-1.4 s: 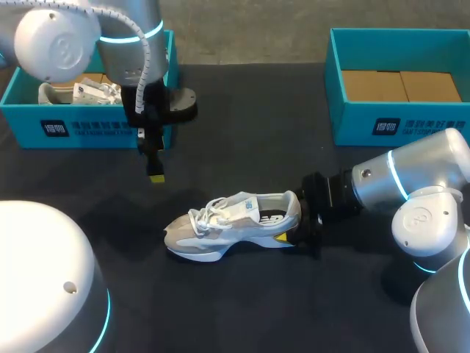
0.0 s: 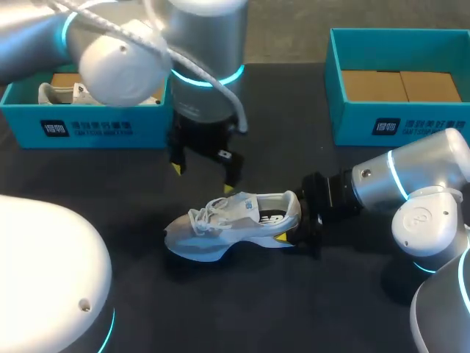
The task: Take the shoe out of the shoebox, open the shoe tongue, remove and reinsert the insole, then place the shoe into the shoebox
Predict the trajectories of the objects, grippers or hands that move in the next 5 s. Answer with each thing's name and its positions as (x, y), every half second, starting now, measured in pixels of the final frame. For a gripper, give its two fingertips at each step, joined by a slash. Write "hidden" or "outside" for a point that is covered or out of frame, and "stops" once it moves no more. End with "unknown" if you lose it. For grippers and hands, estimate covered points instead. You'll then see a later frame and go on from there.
robot's left gripper: (185, 171)/(224, 187) (205, 184)/(246, 196) (214, 194)/(255, 202) (220, 199)/(260, 205) (224, 204)/(263, 211) (219, 208)/(257, 215) (220, 207)/(235, 209) (216, 206)/(218, 206) (189, 215)/(191, 215) (181, 230)/(183, 230) (164, 234)/(193, 234)

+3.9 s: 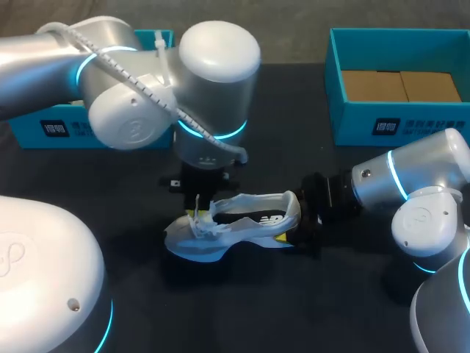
robot's left gripper: (194, 213)/(196, 213) (180, 227)/(182, 227) (169, 235)/(192, 235) (166, 217)/(208, 220) (193, 186)/(230, 200) (210, 167)/(234, 194) (227, 164)/(232, 198) (248, 191)/(248, 201) (251, 213)/(251, 213) (255, 213)/(255, 213) (257, 217)/(257, 217)

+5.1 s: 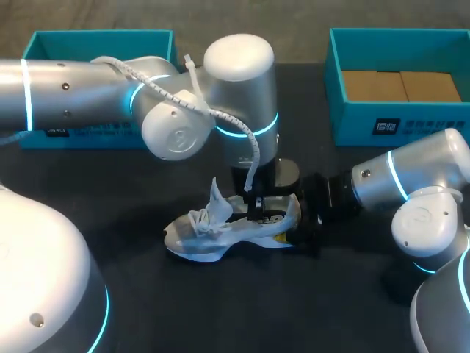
blue and black insole: (235, 226) (235, 227) (235, 227) (235, 227) (235, 226) (234, 223) (233, 220) (233, 217) (235, 213) (237, 212) (240, 213)
robot's left gripper: (257, 220)/(257, 220) (261, 230)/(261, 231) (258, 227)/(256, 239) (253, 225)/(252, 237) (251, 228)/(251, 229) (246, 218)/(246, 219) (244, 211)/(243, 212) (238, 208)/(237, 209) (242, 202)/(242, 203) (251, 197)/(250, 198) (254, 197)/(254, 198)

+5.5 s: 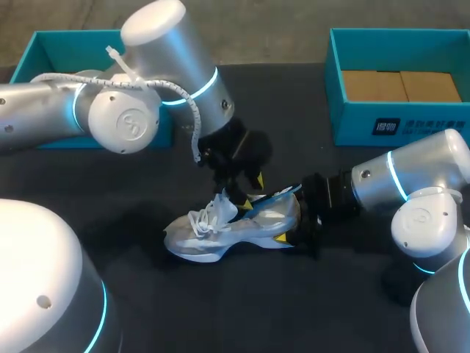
blue and black insole: (242, 214) (242, 214) (242, 214) (242, 214) (242, 214) (242, 214) (243, 214) (245, 212) (249, 208) (264, 195) (275, 183)
robot's left gripper: (257, 189)/(249, 207) (257, 185)/(249, 204) (268, 197)/(266, 217) (263, 201)/(264, 222) (259, 199)/(262, 218) (255, 197)/(259, 215) (261, 197)/(264, 214) (264, 205)/(265, 212) (272, 204)/(272, 205) (283, 184)/(284, 186) (294, 169)/(294, 171)

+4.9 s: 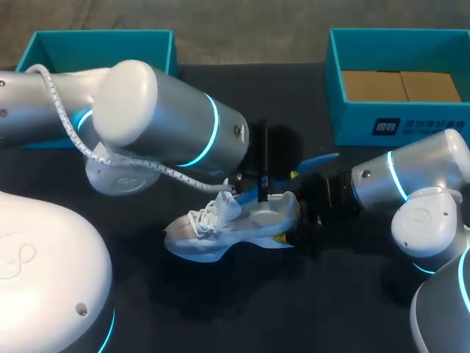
blue and black insole: (275, 183) (274, 182) (272, 181) (282, 155) (291, 124) (294, 114) (289, 108) (280, 105) (286, 128) (290, 143) (292, 147)
robot's left gripper: (294, 170)/(294, 172) (290, 167)/(290, 169) (290, 167)/(290, 169) (297, 141)/(297, 143) (304, 107)/(304, 108) (307, 93)/(307, 94) (298, 85)/(298, 86) (281, 74)/(280, 75) (280, 92)/(279, 92) (291, 112)/(290, 112) (289, 114)/(289, 114)

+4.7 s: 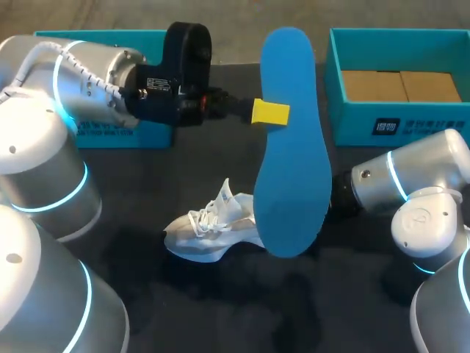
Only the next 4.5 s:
robot's right gripper: (275, 238)/(274, 210) (275, 238)/(274, 210) (275, 242)/(274, 209) (281, 232)/(282, 199) (288, 226)/(290, 193) (291, 224)/(294, 191) (291, 224)/(295, 191) (293, 220)/(296, 186) (294, 208)/(298, 174) (293, 207)/(296, 171)

